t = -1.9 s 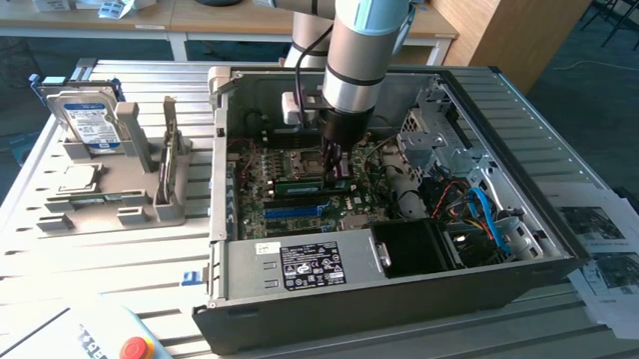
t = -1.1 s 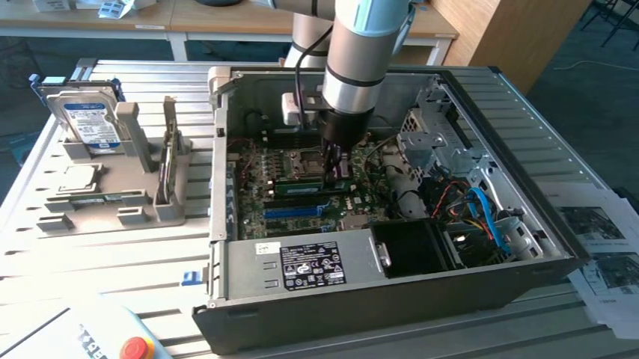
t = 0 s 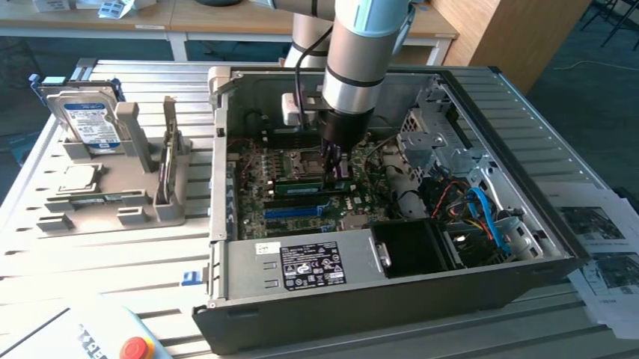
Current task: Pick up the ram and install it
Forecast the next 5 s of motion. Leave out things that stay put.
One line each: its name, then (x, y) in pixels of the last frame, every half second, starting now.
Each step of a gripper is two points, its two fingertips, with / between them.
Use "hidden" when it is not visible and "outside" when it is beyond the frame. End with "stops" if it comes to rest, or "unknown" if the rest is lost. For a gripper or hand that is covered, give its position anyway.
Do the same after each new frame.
gripper: (335, 211)/(335, 212) (335, 211)/(335, 212) (335, 210)/(335, 214) (335, 210)/(335, 214) (335, 209)/(335, 214) (335, 208)/(335, 212) (335, 205)/(336, 209) (336, 201)/(336, 205) (336, 198)/(337, 202) (337, 194)/(337, 198) (338, 191)/(338, 195)

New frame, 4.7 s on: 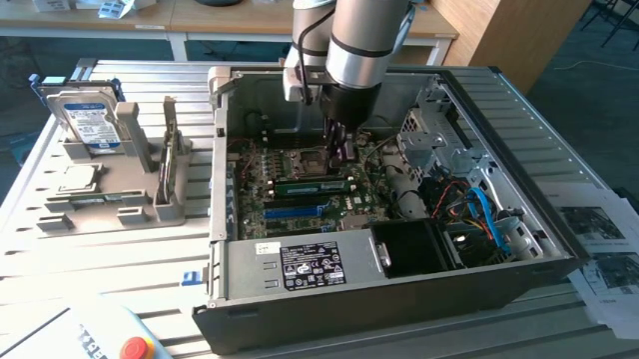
gripper: (337, 193)/(337, 197) (338, 189)/(338, 193) (338, 186)/(339, 190) (339, 182)/(339, 186) (339, 179)/(340, 183) (340, 176)/(340, 180) (340, 172)/(341, 176) stops

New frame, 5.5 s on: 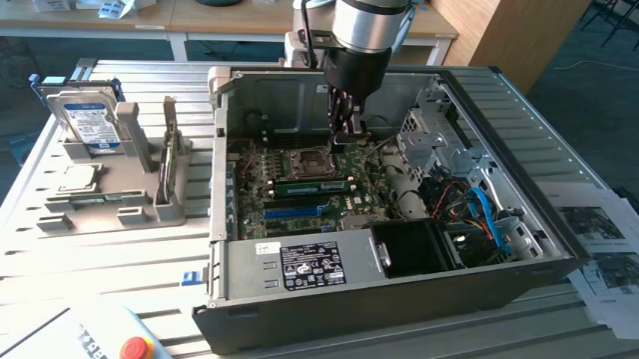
gripper: (341, 173)/(341, 173) (341, 173)/(341, 173) (346, 173)/(346, 173) (359, 173)/(359, 173) (367, 173)/(367, 173) (367, 174)/(367, 174) (366, 178)/(366, 178) (365, 182)/(365, 182) (365, 185)/(365, 186) (364, 189)/(364, 189) (363, 193)/(363, 193)

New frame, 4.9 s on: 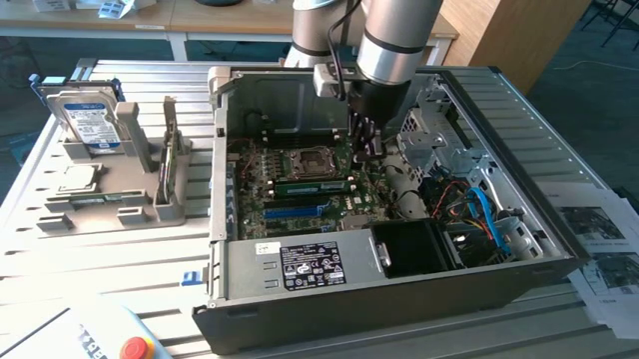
gripper: (363, 192)/(363, 192) (362, 196)/(362, 196) (362, 196)/(362, 196) (362, 197)/(362, 197) (361, 200)/(361, 200) (361, 203)/(361, 203) stops

